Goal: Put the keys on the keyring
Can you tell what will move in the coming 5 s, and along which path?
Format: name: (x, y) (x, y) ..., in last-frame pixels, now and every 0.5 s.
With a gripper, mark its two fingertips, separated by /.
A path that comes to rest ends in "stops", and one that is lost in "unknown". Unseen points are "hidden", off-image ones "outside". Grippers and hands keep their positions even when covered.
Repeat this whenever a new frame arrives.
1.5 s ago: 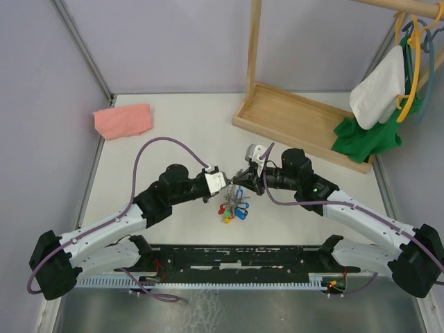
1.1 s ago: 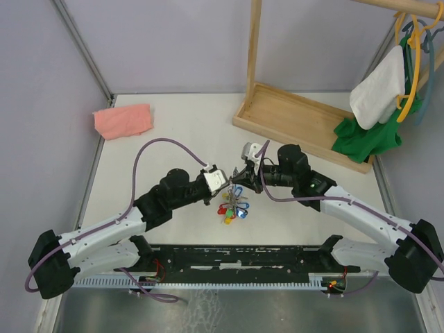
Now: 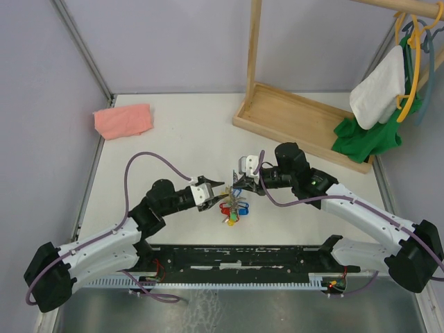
robot's left gripper: (225, 184)/(228, 194) (230, 186)/(232, 193) (232, 190)/(232, 191) (231, 189)/(232, 194) (230, 185)/(231, 194) (231, 188)/(232, 198) (231, 189)/(232, 198) (231, 193)/(232, 197) (227, 186)/(228, 189) stops

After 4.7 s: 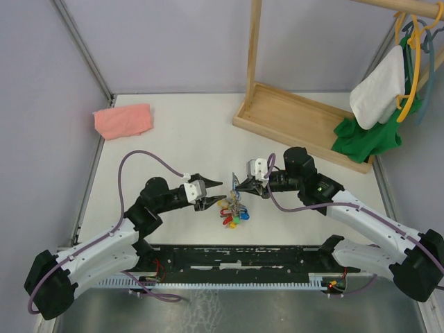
robot's left gripper: (223, 184)/(226, 195) (229, 189)/(230, 196) (231, 189)/(232, 194) (233, 189)/(233, 189) (232, 188)/(232, 188) (234, 189)/(234, 189) (234, 190)/(234, 190) (236, 187)/(236, 187) (234, 186)/(234, 186) (235, 184)/(235, 184) (231, 187)/(234, 199)
robot's right gripper: (236, 188)/(236, 188) (235, 188)/(235, 188) (235, 188)/(235, 188) (234, 186)/(234, 186) (236, 187)/(236, 187) (236, 190)/(236, 189) (237, 188)/(237, 188) (235, 180)/(235, 180) (235, 179)/(235, 179) (239, 186)/(239, 186) (239, 185)/(239, 185)

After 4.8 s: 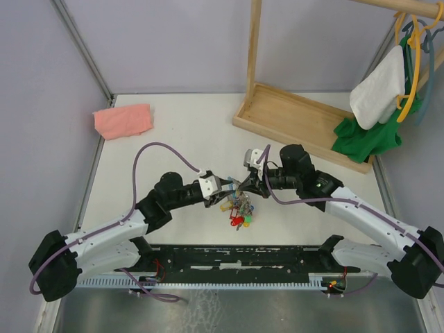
robot's left gripper: (233, 183)/(235, 190) (232, 186)/(235, 198) (233, 188)/(234, 198) (235, 189)/(235, 195) (236, 192)/(236, 192) (235, 191)/(235, 191) (235, 192)/(235, 192) (235, 191)/(235, 191) (234, 188)/(235, 189) stops

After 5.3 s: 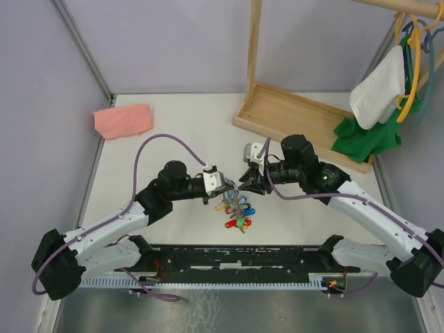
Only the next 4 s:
keyring with colour-tagged keys: (236, 204) (236, 204) (236, 204) (236, 204) (237, 203) (237, 197) (237, 192) (236, 187) (235, 183)
robot's left gripper: (234, 187)/(234, 187) (234, 189)/(234, 189) (234, 190)/(234, 190) (235, 191)/(235, 191) (229, 193)/(229, 193) (232, 193)/(232, 193) (204, 167)/(216, 177) (174, 169)/(195, 168) (159, 160)/(180, 156)
robot's right gripper: (239, 187)/(240, 180) (238, 194)/(238, 186) (238, 193)/(237, 187) (237, 192)/(237, 192) (239, 189)/(239, 189) (238, 179)/(238, 179) (238, 156)/(238, 156) (231, 154)/(234, 151) (249, 148)/(272, 138)

